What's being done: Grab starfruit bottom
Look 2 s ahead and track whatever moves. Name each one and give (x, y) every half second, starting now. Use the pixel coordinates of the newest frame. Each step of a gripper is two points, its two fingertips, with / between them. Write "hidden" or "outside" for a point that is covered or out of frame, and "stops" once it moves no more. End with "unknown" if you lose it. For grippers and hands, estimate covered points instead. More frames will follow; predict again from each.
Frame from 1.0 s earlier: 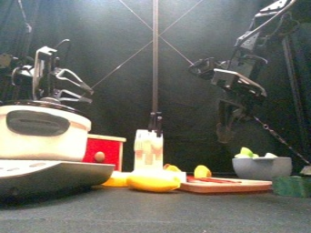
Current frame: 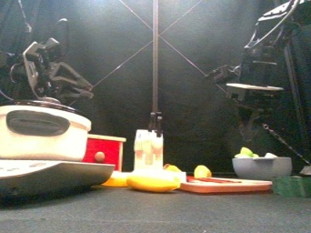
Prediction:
left gripper: (92, 89)/(92, 96) (95, 91)/(94, 99) (90, 98)/(90, 107) stops
right gripper: (245, 141)/(250, 141) (251, 144)/(258, 144) (241, 144)/(258, 147) (240, 153)/(258, 155) (240, 159)/(259, 160)

